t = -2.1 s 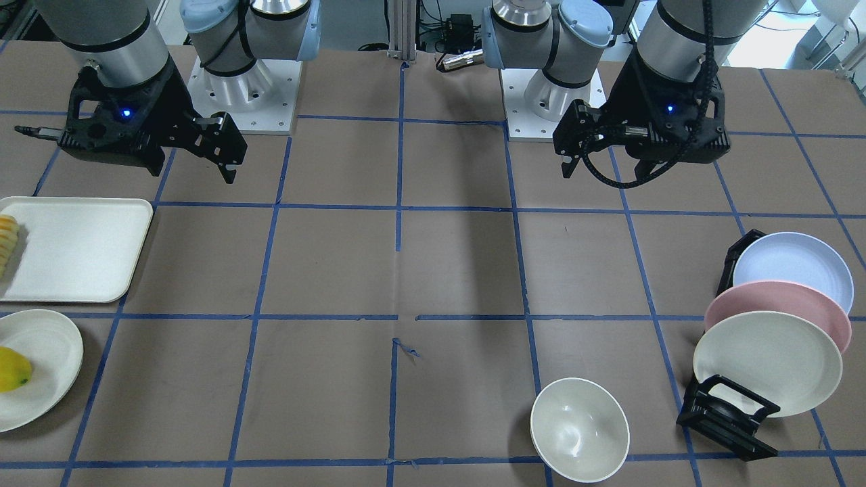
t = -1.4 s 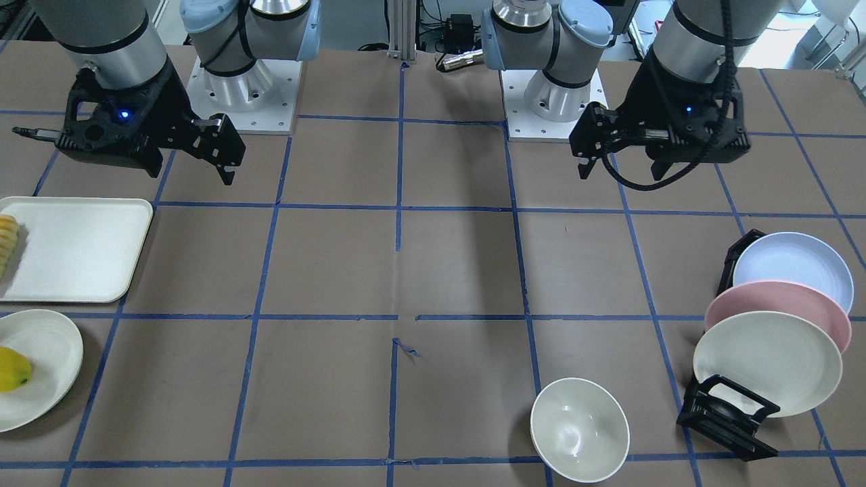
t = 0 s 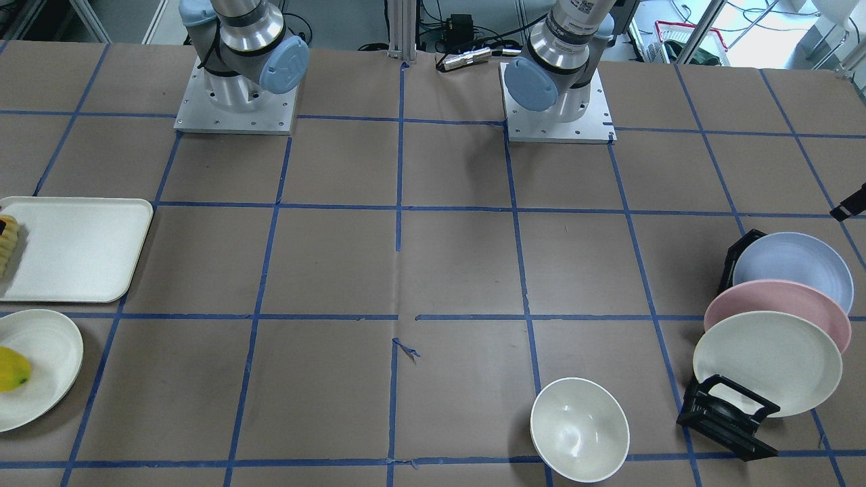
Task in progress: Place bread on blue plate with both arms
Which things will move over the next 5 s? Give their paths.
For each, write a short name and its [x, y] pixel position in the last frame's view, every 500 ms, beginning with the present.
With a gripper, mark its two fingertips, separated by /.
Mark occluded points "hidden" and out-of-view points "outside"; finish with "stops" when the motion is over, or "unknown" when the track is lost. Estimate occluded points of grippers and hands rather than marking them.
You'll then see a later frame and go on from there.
blue plate: [793, 275] [793, 275] [793, 275] [792, 273] [789, 270] [800, 260] [792, 242] [708, 236] [624, 231] [533, 239] [457, 259]
ridged yellow bread: [1, 248] [1, 248] [1, 248] [2, 247] [3, 246] [1, 234] [14, 228] [68, 233] [123, 237] [168, 240] [204, 243]
robot's left gripper: outside/[836, 217] [859, 233]/[829, 255] [842, 247]/[819, 263] [829, 253]/[819, 260] [825, 255]/[824, 255] [837, 247]/[837, 247] [858, 208]/[858, 208] [815, 145]/[815, 145] [717, 171]/[717, 171] [571, 245]/[571, 245] [476, 257]/[476, 257]
robot's right gripper: outside outside outside [4, 255]/outside [5, 256]/outside outside outside [20, 231]/[14, 231] [110, 240]/[103, 239] [178, 247]/[172, 246] [212, 246]/[205, 246]

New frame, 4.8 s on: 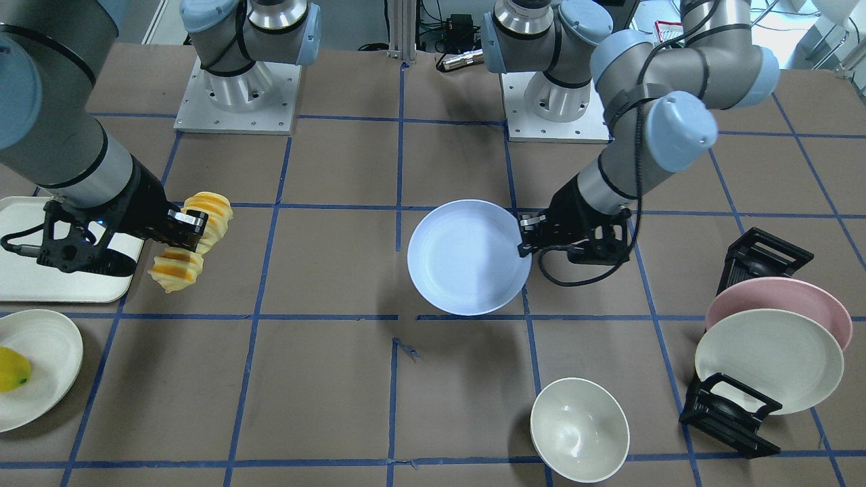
blue plate: [468, 257] [435, 261] [403, 266] [388, 268] stops
ridged yellow bread: [191, 241] [229, 247] [267, 253] [304, 260] [338, 270] [372, 279] [382, 275] [388, 273] stops
robot's left gripper: [500, 255]/[500, 255] [449, 259]/[449, 259] [443, 265]/[437, 264] [503, 277]/[461, 277] [584, 241]/[530, 237] [621, 206]/[560, 198] [610, 206]/[547, 198] [601, 203]/[537, 197] [623, 201]/[557, 196] [635, 194]/[567, 190] [632, 189]/[563, 185]
robot's right gripper: [201, 247]/[194, 246] [226, 247]/[219, 246] [280, 260]/[273, 260] [330, 273]/[324, 273] [367, 283]/[361, 283] [378, 287]/[373, 287] [388, 281]/[383, 281] [391, 274]/[385, 274] [402, 274]/[372, 272] [405, 270]/[355, 268] [321, 249]/[262, 247]

